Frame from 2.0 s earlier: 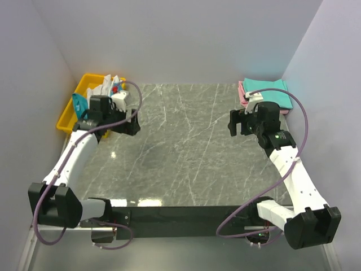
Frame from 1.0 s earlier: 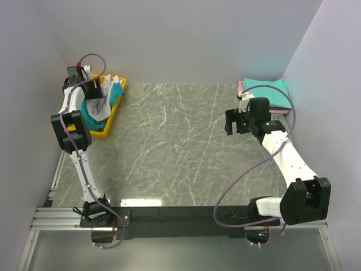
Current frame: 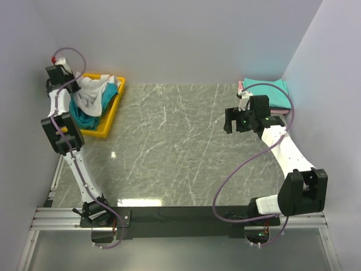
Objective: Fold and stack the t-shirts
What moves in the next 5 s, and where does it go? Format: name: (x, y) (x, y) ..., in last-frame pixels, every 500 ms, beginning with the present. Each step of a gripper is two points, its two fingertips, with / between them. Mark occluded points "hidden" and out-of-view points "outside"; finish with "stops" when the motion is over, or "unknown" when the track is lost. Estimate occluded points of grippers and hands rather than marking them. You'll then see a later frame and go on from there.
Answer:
white t-shirt: (93, 93) (76, 69) (104, 62) (144, 88) (159, 137) (163, 148) (162, 148) (167, 148) (167, 148) (168, 146) (173, 139)
robot's left gripper: (78, 86)/(78, 86) (61, 43)/(61, 43) (85, 15)/(86, 15) (134, 70)/(135, 70) (114, 126)/(123, 122) (116, 142)/(124, 142) (149, 137)/(153, 143) (180, 147)/(183, 155) (184, 149)/(186, 156) (182, 144)/(182, 144) (159, 104)/(159, 104)
robot's right gripper: (225, 128)/(241, 125) (224, 129)/(240, 126) (223, 125)/(240, 122) (226, 123)/(242, 120) (218, 138)/(229, 134) (202, 160)/(211, 156) (205, 164)/(205, 164) (211, 161)/(211, 161) (213, 162)/(213, 162) (213, 162)/(213, 162) (227, 146)/(227, 146)

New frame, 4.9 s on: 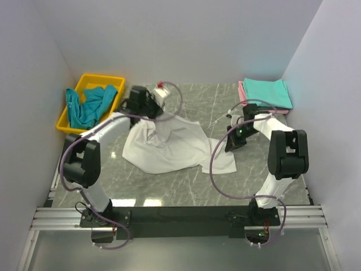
white t-shirt: (171, 142) (183, 118) (194, 117) (196, 140) (189, 149) (186, 138) (186, 134) (189, 134) (193, 132) stops
robot's left gripper: (164, 113)/(164, 113) (125, 77)/(125, 77) (102, 99)/(102, 99) (99, 99)/(99, 99) (125, 110)/(125, 110) (118, 108)/(124, 108) (125, 109)/(129, 110) (127, 123)/(129, 125) (133, 154)/(135, 157) (138, 127)/(141, 131) (135, 134)/(137, 136)
robot's right gripper: (225, 151)/(225, 151) (247, 111)/(247, 111) (289, 112)/(289, 112) (297, 102)/(297, 102) (239, 101)/(239, 101) (222, 95)/(230, 90) (217, 134)/(218, 133) (223, 144)/(224, 144) (229, 121)/(230, 121) (229, 119)/(233, 116) (225, 153)/(227, 152)

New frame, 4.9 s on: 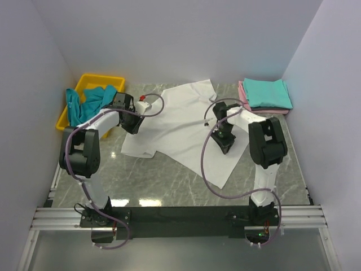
white t-shirt: (194, 130) (194, 132) (194, 133) (193, 134) (187, 138) (186, 139) (182, 141) (180, 144) (179, 147) (177, 150) (175, 151)
robot's left gripper: (135, 130)/(138, 133) (137, 165)/(138, 167) (145, 132)/(147, 134) (137, 145)/(138, 147) (135, 156)/(137, 158) (155, 111)/(158, 113) (142, 127)/(144, 128) (131, 136)/(135, 137) (139, 118)/(142, 119) (134, 123)/(137, 124) (134, 108)/(141, 109)
robot's right gripper: (225, 153)/(226, 152) (229, 148)/(230, 147) (238, 153)/(239, 152) (236, 148)/(237, 147) (233, 151)/(234, 149) (233, 150)/(234, 149) (234, 145)/(235, 143) (232, 144)/(233, 143) (231, 149)/(232, 148) (234, 156)/(235, 155) (232, 117)/(236, 115)

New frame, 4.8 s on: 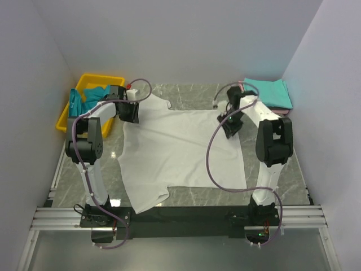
robot's left gripper: (133, 121)/(139, 122) (131, 96)/(141, 98) (130, 103)/(141, 105) (132, 104)/(140, 105) (136, 103)/(142, 104) (139, 104)/(142, 105) (142, 104)/(142, 104) (139, 95)/(139, 95) (138, 94)/(138, 94) (133, 104)/(133, 104) (134, 115)/(134, 115)
robot's right gripper: (228, 139)/(231, 136) (230, 113)/(235, 112) (228, 111)/(234, 110) (230, 111)/(230, 111) (230, 111)/(230, 111) (230, 111)/(230, 111) (230, 111)/(230, 111) (233, 106)/(233, 106) (238, 102)/(238, 102) (237, 109)/(237, 109) (237, 118)/(237, 118)

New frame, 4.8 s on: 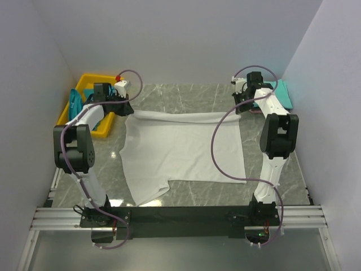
robot's left gripper: (134, 111)/(134, 111) (134, 122)/(134, 122) (135, 130)/(135, 130) (135, 129)/(135, 129) (135, 128)/(135, 128) (137, 132)/(137, 132) (136, 135)/(138, 136) (134, 110)/(139, 112) (139, 119)/(143, 120) (143, 123)/(143, 123) (141, 148)/(142, 151)
robot's right gripper: (237, 113)/(237, 113) (236, 126)/(236, 126) (236, 129)/(239, 127) (233, 124)/(238, 122) (233, 130)/(233, 130) (234, 137)/(234, 137) (234, 137)/(234, 137) (229, 128)/(232, 126) stops

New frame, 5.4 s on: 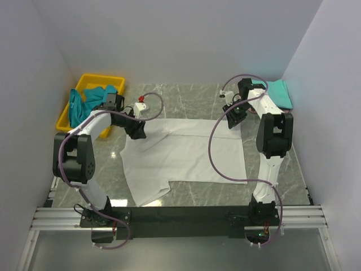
white t-shirt: (178, 154) (178, 154) (178, 154) (178, 154) (178, 153) (178, 144) (178, 143) (178, 143) (178, 143) (178, 143) (176, 145)
robot's left gripper: (142, 130)/(146, 137) (157, 126)/(162, 132) (171, 146)/(173, 150) (147, 120)/(151, 123) (133, 119)/(138, 121) (135, 110)/(142, 112) (126, 127)/(132, 133) (125, 155)/(130, 162) (126, 160)/(129, 168) (134, 166)/(136, 173) (132, 172)/(132, 172)
robot's right gripper: (229, 128)/(232, 127) (229, 128)/(232, 127) (229, 128)/(232, 127) (229, 122)/(230, 121) (227, 123)/(229, 123) (224, 116)/(234, 111) (235, 140)/(241, 133) (240, 173)/(243, 166) (242, 169)/(242, 169) stops

